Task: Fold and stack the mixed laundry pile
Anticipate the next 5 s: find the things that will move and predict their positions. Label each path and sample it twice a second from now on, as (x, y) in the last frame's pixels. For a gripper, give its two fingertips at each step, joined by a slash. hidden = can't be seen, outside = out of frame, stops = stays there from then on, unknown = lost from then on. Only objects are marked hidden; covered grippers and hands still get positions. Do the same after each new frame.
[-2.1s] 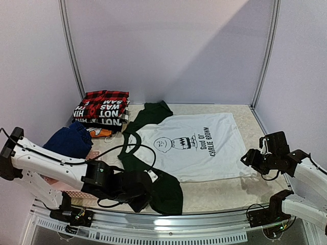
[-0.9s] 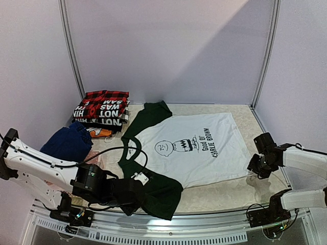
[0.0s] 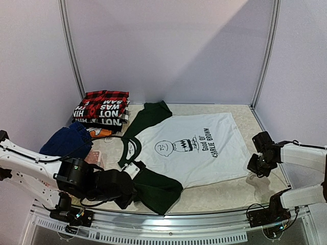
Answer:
white Charlie Brown T-shirt with green sleeves: (182, 152) (182, 151) (183, 150) (183, 147) (183, 143) (183, 142) stops
robot's left gripper: (136, 191)/(136, 191) (137, 185)/(137, 185) (136, 176)/(136, 176) (136, 159)/(136, 159) (136, 142)/(136, 142) (137, 132)/(137, 132) (137, 129)/(137, 129) (138, 126)/(138, 126) (126, 122)/(143, 130) (116, 155)/(130, 159) (129, 164)/(137, 166)
robot's right gripper: (254, 170)/(254, 170) (258, 163)/(258, 164) (260, 166)/(260, 166) (257, 154)/(257, 154) (253, 140)/(253, 140) (249, 140)/(249, 140) (246, 140)/(247, 141) (246, 141)/(246, 141) (236, 137)/(253, 139) (239, 148)/(255, 154) (239, 154)/(255, 159)

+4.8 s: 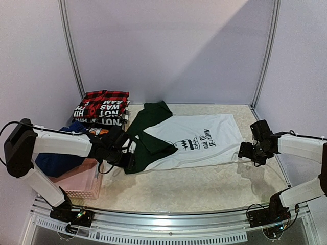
dark blue garment: (65, 150) (65, 150) (65, 150) (65, 150) (65, 150) (65, 150) (65, 150) (65, 150) (65, 150) (66, 152) (69, 156)
robot's left gripper: (126, 162)/(135, 164) (133, 167)/(135, 167) (132, 162)/(132, 162) (130, 158)/(132, 159) (129, 160)/(135, 161) (132, 161)/(134, 161) (132, 157)/(132, 157) (125, 148)/(131, 150) (109, 151)/(125, 154) (114, 163)/(128, 164) (116, 167)/(129, 166)
robot's right gripper: (239, 154)/(255, 159) (239, 153)/(254, 159) (239, 154)/(254, 160) (239, 155)/(254, 160) (239, 155)/(254, 160) (239, 155)/(254, 160) (239, 155)/(254, 161) (239, 156)/(254, 161) (241, 156)/(253, 163) (244, 155)/(251, 163) (245, 155)/(246, 157)

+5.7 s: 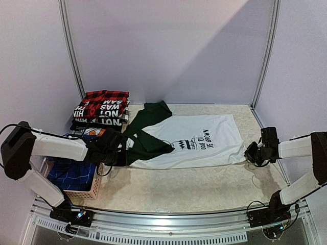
white Charlie Brown T-shirt with green sleeves: (180, 140) (181, 128) (185, 136) (189, 148) (193, 154) stops
robot's left gripper: (127, 160)/(127, 160) (126, 120)/(126, 120) (122, 167)/(122, 167) (128, 173)/(128, 173) (117, 170)/(134, 172) (122, 139)/(142, 145) (129, 116)/(146, 119) (143, 110)/(154, 109) (146, 119)/(154, 117) (148, 119)/(156, 115) (153, 118)/(155, 117)
robot's right gripper: (245, 155)/(246, 155) (251, 118)/(251, 118) (256, 158)/(257, 158) (266, 161)/(266, 161) (272, 159)/(279, 168) (274, 149)/(283, 162) (273, 145)/(283, 157) (268, 143)/(279, 155) (264, 143)/(276, 155) (262, 142)/(274, 154) (260, 141)/(272, 153)

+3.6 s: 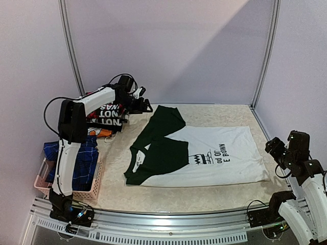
robot's left gripper: (143, 113)/(153, 111) (146, 121)/(154, 118) (149, 119)/(156, 115) (154, 118)/(155, 118) (154, 120)/(154, 120) (156, 108)/(156, 108) (153, 115)/(153, 115) (153, 117)/(153, 117) (153, 119)/(153, 119) stops
robot's right gripper: (267, 143)/(278, 155) (264, 143)/(275, 154) (262, 141)/(274, 153) (260, 141)/(272, 153) (255, 141)/(268, 152) (249, 122)/(263, 133) (246, 118)/(256, 123) (244, 120)/(252, 123) (245, 126)/(251, 127) (245, 125)/(250, 126) (246, 124)/(249, 125)

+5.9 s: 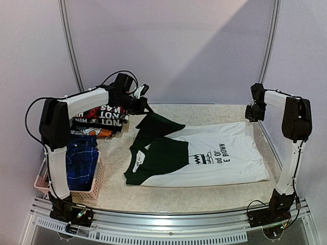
white Charlie Brown T-shirt with green sleeves: (195, 154) (195, 156) (195, 158) (195, 160) (195, 161) stops
robot's left gripper: (152, 113)/(152, 113) (149, 124)/(149, 124) (147, 129)/(147, 129) (145, 132)/(145, 132) (144, 136)/(144, 136) (145, 152)/(145, 152) (141, 158)/(146, 159) (141, 139)/(152, 142) (150, 141)/(161, 142) (156, 143)/(163, 144) (161, 142)/(161, 142)
robot's right gripper: (251, 120)/(252, 121) (254, 127)/(255, 127) (256, 131)/(257, 131) (259, 134)/(260, 135) (261, 139)/(261, 139) (261, 144)/(262, 145) (260, 151)/(264, 152) (260, 143)/(267, 146) (254, 145)/(262, 147) stops

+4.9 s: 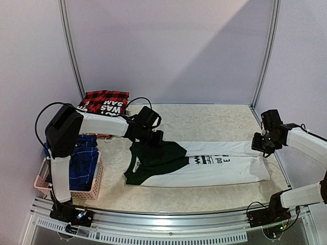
robot's left gripper: (161, 142)/(161, 142) (170, 146)/(170, 146) (181, 162)/(181, 162) (176, 173)/(176, 173) (180, 174)/(182, 175) (160, 169)/(172, 177) (147, 172)/(157, 178) (156, 174)/(156, 174) (155, 173)/(155, 173) (149, 168)/(149, 168) (145, 170)/(145, 170)
robot's right gripper: (252, 145)/(260, 148) (251, 143)/(259, 146) (250, 140)/(258, 143) (250, 141)/(258, 144) (249, 142)/(257, 144) (238, 145)/(246, 147) (220, 153)/(228, 153) (219, 153)/(227, 154) (212, 151)/(220, 151) (204, 150)/(212, 149) (180, 154)/(188, 153)

